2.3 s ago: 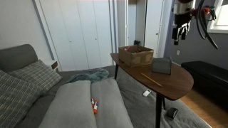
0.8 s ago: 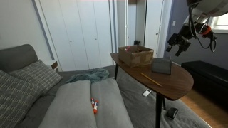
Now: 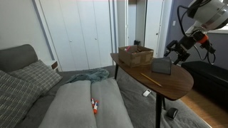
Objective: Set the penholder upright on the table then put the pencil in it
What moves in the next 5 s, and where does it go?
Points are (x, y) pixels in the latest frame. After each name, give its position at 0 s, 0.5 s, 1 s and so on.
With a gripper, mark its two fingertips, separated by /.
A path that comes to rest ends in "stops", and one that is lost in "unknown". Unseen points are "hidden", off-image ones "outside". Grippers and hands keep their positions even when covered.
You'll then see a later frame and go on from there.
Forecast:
gray mesh penholder: (162, 66) (162, 66) (162, 66) (168, 65) (176, 64) (178, 65) stops
gripper: (174, 65)/(166, 57) (174, 64)/(166, 55) (169, 64)/(165, 60) (167, 59)/(166, 58) (174, 60)/(173, 60) (180, 60)/(176, 60) (179, 55)/(170, 58) (170, 50)/(160, 54) (162, 53)/(153, 57) (157, 59)/(147, 62) (151, 68)/(142, 71)

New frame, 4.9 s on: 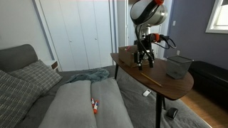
yellow pencil: (151, 80) (152, 79) (154, 78) (156, 76) (164, 60) (172, 45) (181, 43) (179, 44) (175, 47) (172, 51) (169, 55)
gripper: (151, 68)/(142, 70) (151, 73)/(144, 74) (150, 74)/(146, 75) (148, 73)/(148, 74) (153, 60)/(152, 60) (165, 40)/(164, 40) (173, 38)/(172, 38) (171, 38)/(171, 38) (165, 38)/(164, 38) (162, 44)/(162, 44) (163, 49)/(163, 49)

